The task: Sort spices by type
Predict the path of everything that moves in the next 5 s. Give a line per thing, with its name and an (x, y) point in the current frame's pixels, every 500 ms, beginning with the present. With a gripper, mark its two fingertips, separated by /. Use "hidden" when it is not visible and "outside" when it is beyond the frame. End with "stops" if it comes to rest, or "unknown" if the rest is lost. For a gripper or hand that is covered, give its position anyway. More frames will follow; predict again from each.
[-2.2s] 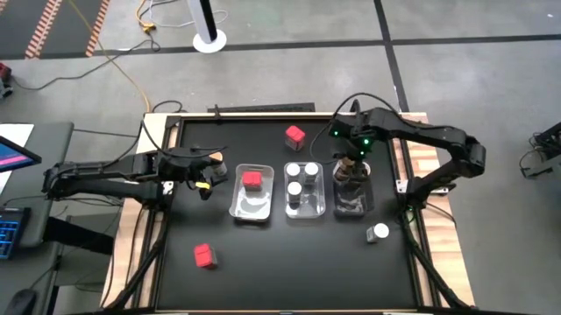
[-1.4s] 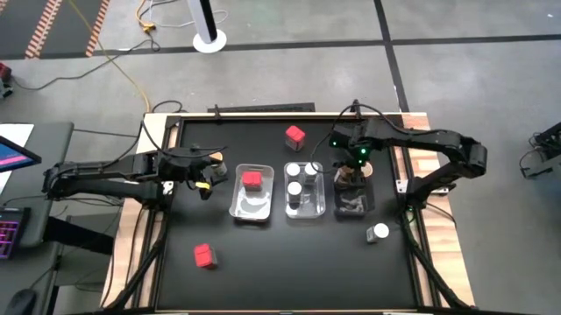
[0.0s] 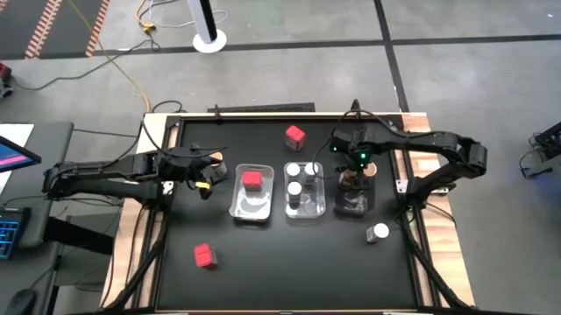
robot's left gripper: (223, 162)/(228, 177) (223, 162)/(228, 177) (223, 162)/(228, 177) (223, 162)/(228, 177) (223, 162)/(228, 177) (223, 162)/(228, 176) (223, 160)/(229, 173) (221, 145)/(228, 159) (231, 139)/(238, 155) (231, 158)/(240, 174) (201, 201)/(217, 209)
robot's right gripper: (351, 183)/(349, 167) (349, 181)/(347, 165) (350, 180)/(348, 163) (352, 173)/(351, 155) (353, 166)/(358, 148) (358, 154)/(368, 140) (320, 148)/(329, 136) (314, 154)/(324, 144) (341, 170)/(353, 159) (344, 180)/(356, 168) (349, 186)/(358, 171)

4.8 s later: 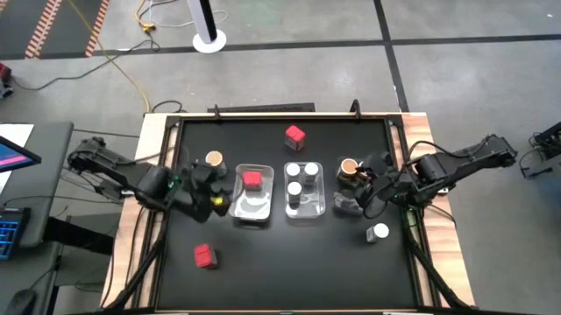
red-lidded spice tin: (205, 256) (205, 256) hidden hidden hidden hidden hidden hidden (245, 179) (253, 193) (257, 201)
robot's left gripper: (219, 180)/(232, 192) (187, 231)/(206, 232) (186, 244)/(205, 244) (194, 251)/(213, 251) (191, 253)/(210, 252) (195, 255)/(213, 254) (199, 256)/(211, 258) (210, 196)/(217, 204) (239, 178)/(240, 188) (250, 187)/(248, 199) (254, 193)/(251, 205)

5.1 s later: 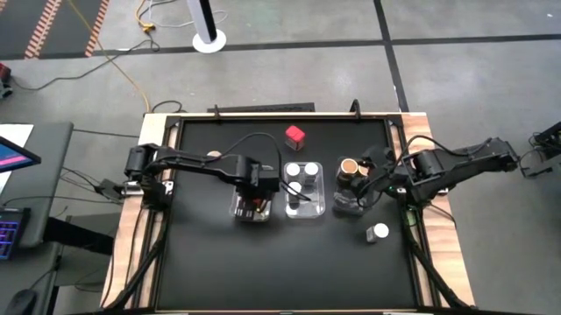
robot's left gripper: (254, 192)/(251, 204) (251, 192)/(248, 203) (254, 188)/(251, 199) (254, 187)/(252, 200) (254, 187)/(252, 200) (254, 187)/(252, 202) (253, 185)/(252, 201) (252, 175)/(253, 192) (241, 167)/(243, 186) (247, 184)/(246, 203) (250, 200)/(246, 219)
robot's right gripper: (345, 175)/(357, 163) (344, 174)/(356, 163) (344, 174)/(356, 163) (344, 174)/(356, 163) (344, 174)/(356, 163) (344, 174)/(356, 163) (344, 174)/(356, 163) (345, 179)/(356, 166) (348, 192)/(348, 172) (379, 204)/(368, 186) (399, 223)/(383, 209)

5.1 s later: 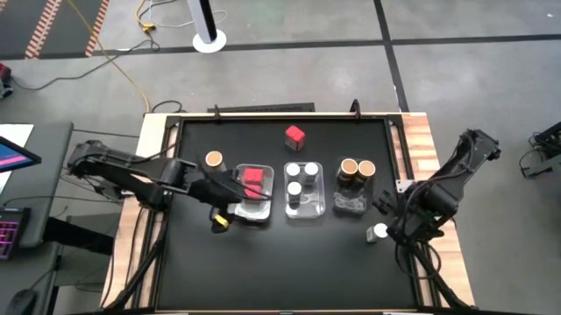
robot's right gripper: (400, 223)/(383, 211) (398, 224)/(379, 216) (395, 226)/(376, 218) (395, 228)/(376, 219) (397, 226)/(378, 219) (394, 228)/(375, 222) (392, 236)/(373, 233) (393, 236)/(374, 235) (387, 236)/(370, 235) stops

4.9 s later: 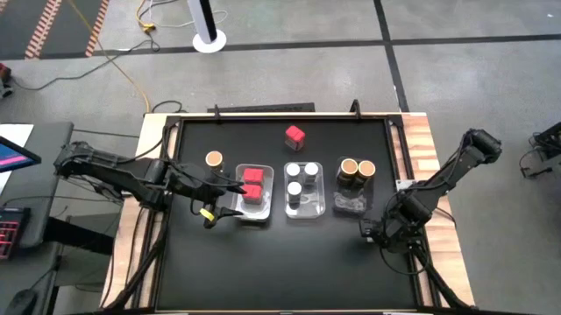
white-capped spice bottle: (377, 233) (361, 215) (345, 197) (331, 183) (323, 187) (316, 190) (309, 192) hidden hidden hidden hidden
robot's left gripper: (247, 195)/(243, 214) (247, 195)/(243, 214) (246, 195)/(243, 213) (239, 185)/(237, 203) (228, 180)/(226, 198) stops
robot's right gripper: (386, 237)/(373, 237) (385, 237)/(371, 233) (363, 228)/(355, 214) (326, 187)/(327, 173) (314, 194)/(314, 181) (310, 197)/(310, 185) stops

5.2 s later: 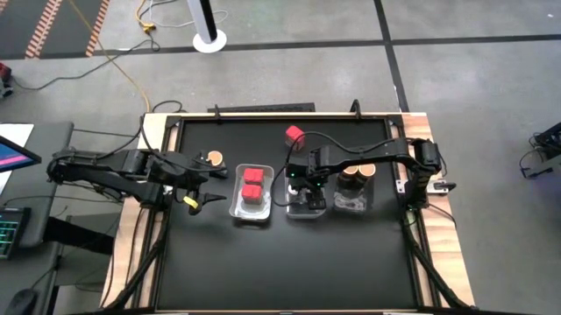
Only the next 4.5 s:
robot's left gripper: (228, 178)/(226, 197) (228, 178)/(226, 197) (228, 178)/(226, 197) (228, 178)/(226, 197) (228, 178)/(226, 197) (228, 179)/(226, 197) (228, 178)/(227, 197) (228, 175)/(227, 193) (227, 172)/(228, 190) (228, 163)/(233, 179)
robot's right gripper: (309, 199)/(308, 185) (309, 198)/(308, 185) (307, 198)/(306, 182) (306, 196)/(304, 178) (311, 186)/(310, 167) (329, 167)/(336, 147) (350, 171)/(365, 155) (343, 195)/(357, 183) (353, 195)/(362, 181) (345, 187)/(347, 172)

